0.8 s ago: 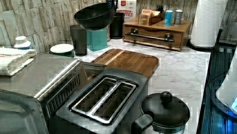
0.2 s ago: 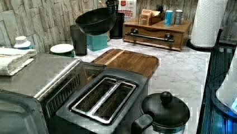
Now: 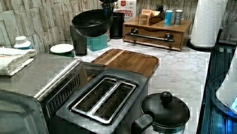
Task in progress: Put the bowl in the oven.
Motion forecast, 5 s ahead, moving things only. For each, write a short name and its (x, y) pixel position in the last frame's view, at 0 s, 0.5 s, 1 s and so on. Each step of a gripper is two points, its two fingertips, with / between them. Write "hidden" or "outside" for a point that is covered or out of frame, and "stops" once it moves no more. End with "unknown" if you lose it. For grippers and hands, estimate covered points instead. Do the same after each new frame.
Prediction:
black bowl: (92, 23) (94, 37) (91, 44) (80, 42) (67, 38) (63, 51) (61, 63) hidden hidden hidden hidden
robot gripper: (106, 15)/(110, 16) (104, 30)/(108, 29) (99, 38)/(102, 37) (89, 35)/(91, 34) (76, 31)/(79, 30) (70, 43)/(73, 42) (66, 55)/(68, 53) (57, 64)/(59, 63) (51, 67)/(54, 67) (42, 67)/(54, 69) (40, 64)/(60, 68)

